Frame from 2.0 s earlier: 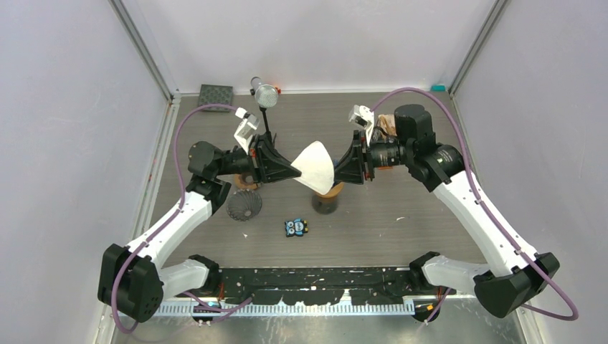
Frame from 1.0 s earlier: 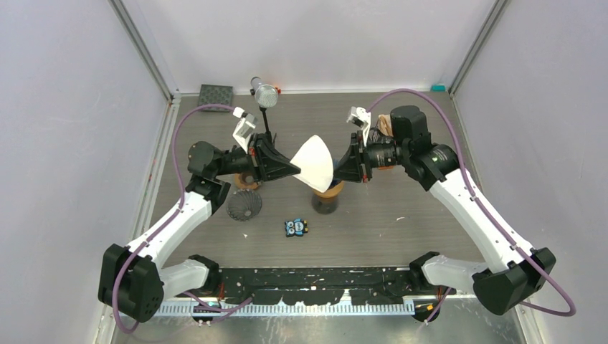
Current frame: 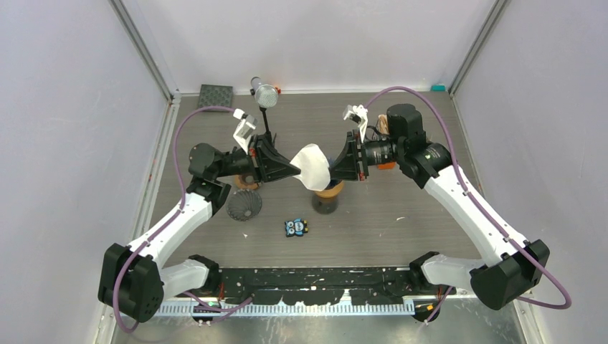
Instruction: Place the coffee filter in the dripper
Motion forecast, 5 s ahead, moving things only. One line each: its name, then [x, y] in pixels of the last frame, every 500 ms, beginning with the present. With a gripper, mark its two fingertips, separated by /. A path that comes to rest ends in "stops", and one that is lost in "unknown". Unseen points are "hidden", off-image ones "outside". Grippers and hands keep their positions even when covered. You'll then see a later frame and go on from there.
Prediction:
white paper coffee filter: [312, 167] [312, 164] [313, 163] [313, 164] [313, 164] [313, 164] [322, 151] [337, 129] [332, 127] [325, 127] [324, 128]
robot's left gripper: [299, 168]/[299, 168] [299, 164]/[299, 165] [299, 164]/[299, 164] [299, 164]/[299, 165] [299, 165]/[299, 165] [300, 165]/[300, 165] [300, 159]/[301, 166] [286, 131]/[299, 140] [273, 147]/[289, 156] [255, 142]/[274, 150] [252, 137]/[270, 146]
robot's right gripper: [325, 176]/[325, 175] [331, 178]/[331, 177] [328, 174]/[328, 174] [327, 178]/[327, 175] [330, 179]/[330, 176] [324, 176]/[324, 173] [321, 163]/[321, 163] [340, 139]/[340, 139] [326, 141]/[326, 141] stops

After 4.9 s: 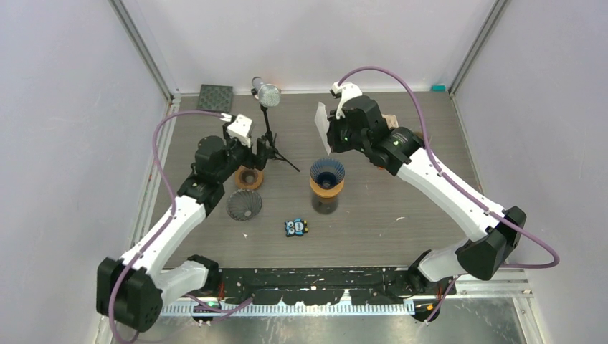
white paper coffee filter: [323, 127] [327, 128] [330, 128] [331, 128] [332, 127] [332, 128] [330, 128] [325, 126] [329, 125] [340, 124] [345, 122]
silver microphone on black tripod: [271, 125] [271, 125] [269, 124] [263, 119] [254, 112] [249, 107] stops
robot's left gripper: [250, 137]/[270, 147] [258, 126]/[273, 132] [264, 120]/[273, 124] [261, 118]/[268, 121] [247, 109]/[254, 111] [236, 105]/[250, 108] [222, 106]/[247, 112] [256, 140]/[272, 147] [301, 142]/[317, 155] [318, 137]/[334, 152] [325, 127]/[341, 144]
robot's right gripper: [327, 138]/[327, 138] [331, 140]/[331, 140] [334, 138]/[334, 138] [335, 138]/[335, 138] [336, 138]/[336, 138] [336, 138]/[336, 138] [335, 138]/[335, 138] [330, 135]/[330, 135] [327, 139]/[327, 139] [341, 134]/[341, 134] [341, 134]/[341, 134]

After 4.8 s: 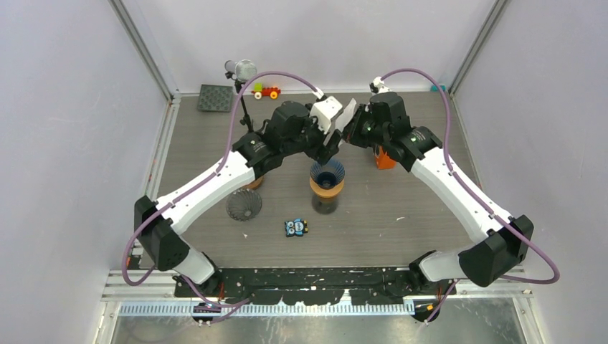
robot's left gripper: [322, 133]/[338, 149] [326, 127]/[342, 144] [324, 126]/[340, 143] [328, 128]/[343, 147] [327, 125]/[341, 142] [328, 121]/[341, 137] [328, 121]/[341, 137] [326, 120]/[339, 135] [327, 117]/[343, 131] stops

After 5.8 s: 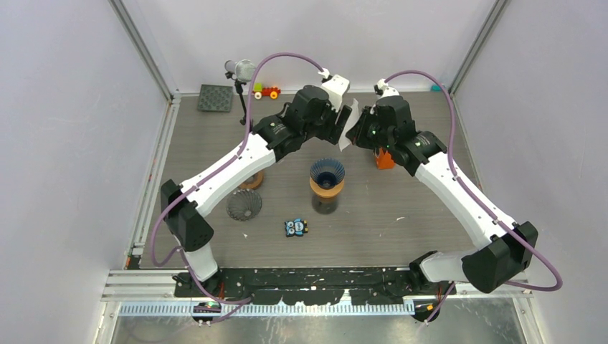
white paper coffee filter: [349, 124] [349, 124] [349, 125] [349, 126] [348, 129] [345, 135] [344, 135] [344, 134] [342, 134] [340, 137] [339, 141]
robot's left gripper: [324, 118]/[343, 129] [331, 124]/[342, 131] [333, 121]/[342, 126] [337, 124]/[344, 129] [341, 127]/[342, 128] [341, 131]/[342, 132] [340, 130]/[341, 131] [338, 127]/[339, 128] [333, 125]/[334, 125] [334, 128]/[335, 128] [336, 134]/[337, 134]
robot's right gripper: [348, 135]/[348, 135] [348, 135]/[348, 135] [348, 135]/[348, 135] [347, 137]/[347, 137] [350, 137]/[351, 137] [351, 133]/[357, 134] [352, 133]/[358, 134] [354, 134]/[359, 135] [356, 135]/[361, 135] [351, 131]/[365, 129] [352, 130]/[364, 125]

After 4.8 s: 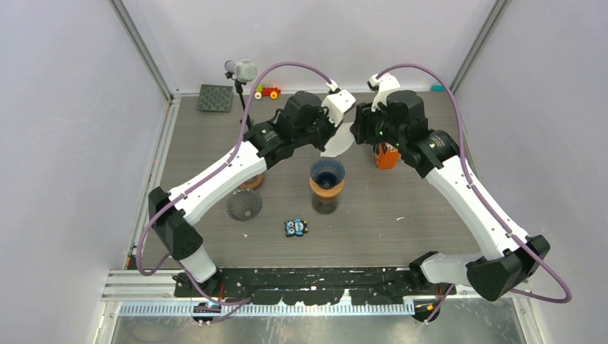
white paper coffee filter: [339, 140] [339, 143] [340, 143] [341, 145] [342, 146] [340, 148] [338, 150] [340, 151] [341, 152] [340, 155] [342, 163]
robot's left gripper: [335, 132]/[335, 133] [336, 135]/[337, 136] [336, 136]/[336, 136] [337, 137]/[338, 138] [336, 139]/[337, 139] [336, 140]/[336, 141] [335, 144]/[336, 145] [336, 144]/[336, 145] [335, 143]/[335, 144] [325, 133]/[336, 148] [312, 136]/[330, 160]
robot's right gripper: [352, 129]/[366, 125] [353, 130]/[362, 125] [353, 130]/[362, 125] [352, 131]/[361, 124] [356, 130]/[357, 129] [352, 134]/[363, 128] [353, 136]/[363, 128] [354, 137]/[360, 132] [356, 138]/[356, 138] [355, 139]/[355, 139] [354, 144]/[354, 144]

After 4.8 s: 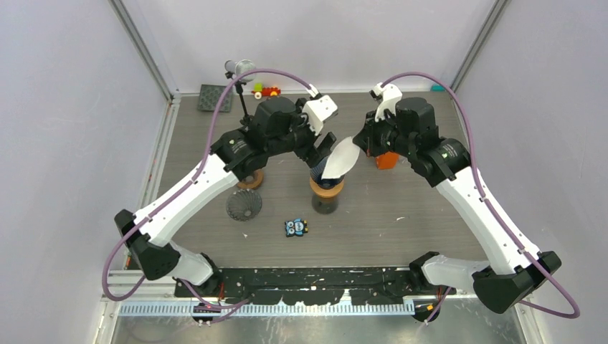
white paper coffee filter: [341, 158] [343, 168] [342, 164] [341, 158] [337, 157] [334, 160] [335, 165] [334, 171] [332, 172] stops
robot's left gripper: [315, 129]/[332, 151] [315, 142]/[333, 165] [319, 146]/[340, 166] [318, 157]/[333, 170] [324, 161]/[326, 163] [323, 163]/[323, 164] [324, 168]/[325, 169] [321, 175]/[322, 176] [318, 177]/[318, 177] [321, 169]/[322, 170] [318, 172]/[318, 172]
robot's right gripper: [355, 140]/[355, 140] [352, 148]/[352, 148] [350, 141]/[350, 141] [352, 139]/[352, 139] [350, 140]/[350, 140] [347, 149]/[347, 149] [349, 155]/[349, 155] [350, 163]/[350, 163] [347, 164]/[349, 163] [346, 161]/[356, 157] [346, 160]/[357, 156]

